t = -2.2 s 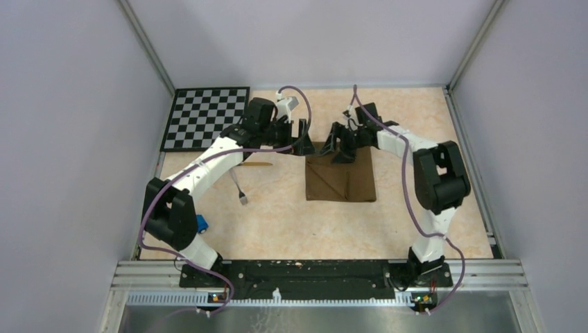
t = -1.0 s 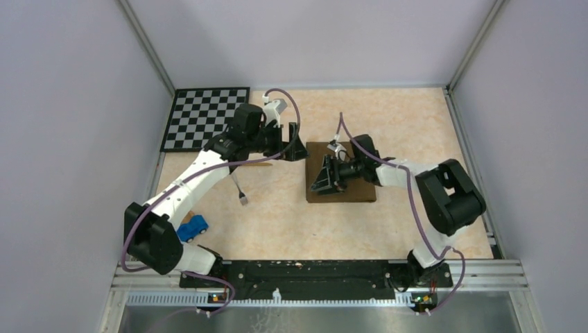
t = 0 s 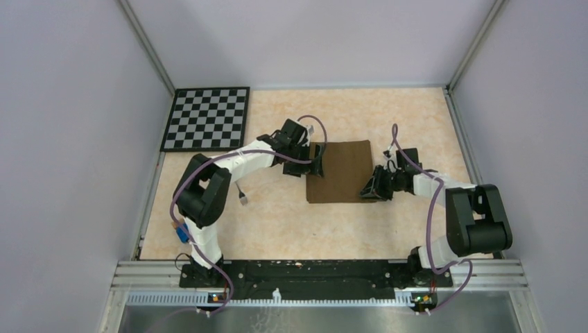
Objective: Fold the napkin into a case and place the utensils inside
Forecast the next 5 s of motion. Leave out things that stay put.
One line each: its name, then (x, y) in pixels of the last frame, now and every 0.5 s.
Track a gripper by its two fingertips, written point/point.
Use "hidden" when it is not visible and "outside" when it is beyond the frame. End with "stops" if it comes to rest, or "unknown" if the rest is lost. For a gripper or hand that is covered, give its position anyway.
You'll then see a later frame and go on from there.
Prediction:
brown cloth napkin: (341, 172) (341, 172) (339, 170) (338, 168) (338, 167) (338, 166) (338, 166) (342, 165) (350, 162) stops
robot's left gripper: (302, 175)/(322, 175) (301, 149)/(313, 149) (306, 145)/(310, 146) (307, 142)/(309, 142) (308, 139)/(310, 139) (299, 140)/(313, 141) (315, 134)/(324, 133) (313, 131)/(324, 126) (317, 123)/(332, 120) (340, 134)/(353, 131) (335, 130)/(348, 127)
robot's right gripper: (359, 195)/(362, 197) (359, 192)/(362, 193) (360, 197)/(363, 199) (362, 192)/(364, 193) (362, 176)/(366, 179) (358, 174)/(364, 179) (347, 133)/(351, 140) (352, 130)/(356, 140) (365, 118)/(369, 129) (366, 140)/(371, 152) (368, 124)/(372, 135)

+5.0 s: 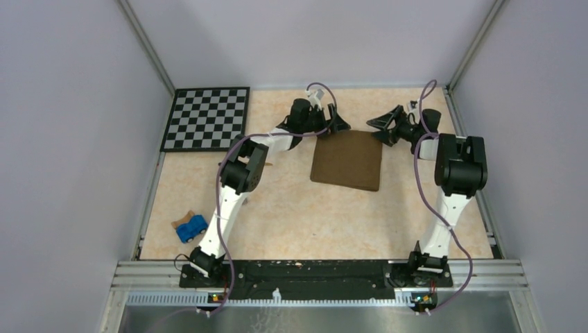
brown cloth napkin: (347, 159) (346, 158) (345, 157) (345, 157) (344, 156) (347, 161) (353, 175) (351, 186) stops
robot's left gripper: (335, 130)/(348, 127) (332, 130)/(345, 126) (328, 129)/(341, 125) (328, 129)/(341, 125) (327, 129)/(340, 125) (321, 136)/(336, 131) (323, 193)/(341, 190) (309, 207)/(323, 205) (314, 210)/(325, 208) (315, 210)/(319, 209) (310, 215)/(318, 215)
robot's right gripper: (367, 123)/(371, 134) (378, 125)/(384, 137) (361, 148)/(366, 159) (348, 152)/(356, 161) (359, 161)/(367, 170) (369, 169)/(378, 177) (368, 153)/(381, 159) (328, 159)/(335, 163) (312, 166)/(317, 171) (325, 157)/(334, 162) (375, 197)/(384, 202)

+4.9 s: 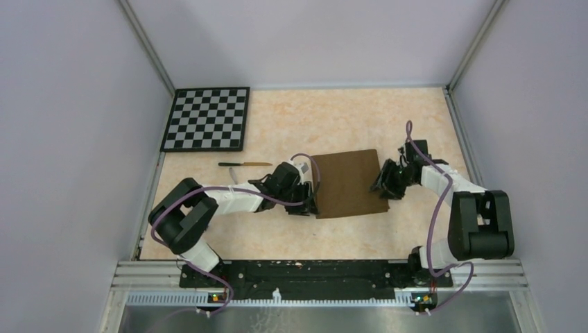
robot's left gripper: (309, 214)/(319, 214) (312, 216)/(322, 215) (320, 217)/(328, 216) stops
robot's right gripper: (371, 190)/(379, 195) (380, 197)/(390, 202) (388, 196)/(397, 201) (386, 200)/(394, 205) (385, 200)/(389, 202) (379, 196)/(379, 196) (364, 188)/(364, 188) (337, 176)/(337, 176) (325, 162)/(325, 162) (322, 161)/(322, 161) (321, 162)/(321, 162)

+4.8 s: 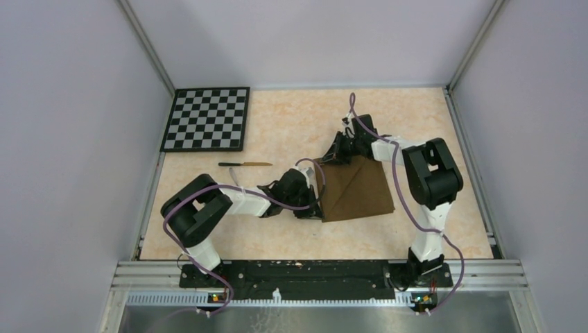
robot's left gripper: (322, 218)/(323, 218) (320, 218)/(323, 218) (309, 222)/(312, 222) (333, 211)/(334, 211) (332, 208)/(337, 207) (326, 165)/(329, 164) (325, 163)/(328, 162) (331, 165)/(340, 164) (329, 190)/(336, 191) (322, 197)/(331, 200) (318, 200)/(328, 202)
robot's right gripper: (321, 162)/(321, 162) (318, 156)/(324, 159) (347, 145)/(352, 147) (350, 154)/(353, 155) (359, 141)/(365, 145) (361, 149)/(364, 151) (369, 148)/(375, 151) (364, 152)/(371, 155) (370, 154)/(376, 159) (372, 157)/(375, 161) (374, 161)/(374, 161)

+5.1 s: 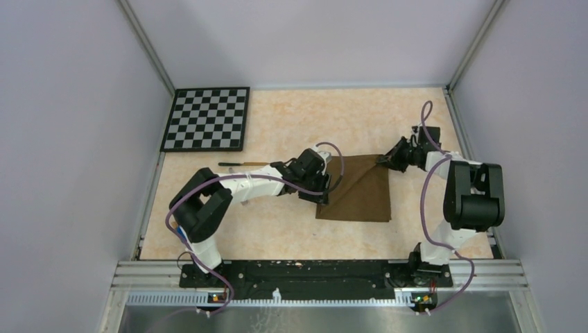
brown cloth napkin: (355, 189) (357, 192) (357, 192) (357, 192) (357, 191) (357, 190) (357, 190) (356, 190) (355, 190) (348, 188) (343, 187)
robot's left gripper: (318, 200)/(328, 203) (327, 201)/(336, 203) (325, 202)/(331, 204) (326, 203)/(331, 204) (326, 203)/(331, 204) (326, 203)/(330, 204) (326, 203)/(330, 204) (317, 203)/(331, 205) (312, 210)/(325, 212) (320, 220)/(323, 220) (292, 219)/(310, 216)
robot's right gripper: (377, 162)/(377, 162) (382, 170)/(382, 170) (384, 169)/(385, 169) (399, 163)/(400, 164) (381, 166)/(381, 166) (387, 161)/(389, 162) (383, 162)/(384, 163) (373, 156)/(378, 158) (369, 183)/(377, 188) (363, 185)/(370, 188) (347, 186)/(361, 183)

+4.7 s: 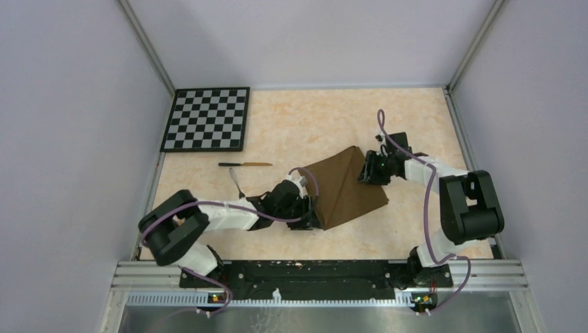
brown cloth napkin: (343, 187) (343, 187) (343, 187) (342, 187) (341, 188) (340, 190) (333, 191) (312, 194) (305, 198) stops
robot's left gripper: (313, 227)/(322, 225) (267, 204)/(286, 198) (258, 206)/(277, 200) (258, 207)/(278, 200) (257, 211)/(277, 202) (286, 206)/(299, 187) (304, 190)/(308, 181) (281, 178)/(281, 178) (267, 171)/(267, 171) (324, 177)/(325, 177) (315, 160)/(337, 157)
robot's right gripper: (358, 181)/(366, 182) (327, 201)/(336, 196) (321, 218)/(328, 213) (320, 225)/(328, 218) (323, 219)/(323, 219) (324, 219)/(324, 219) (320, 216)/(320, 216) (294, 227)/(294, 227) (286, 222)/(286, 222) (335, 218)/(336, 218) (340, 211)/(350, 211)

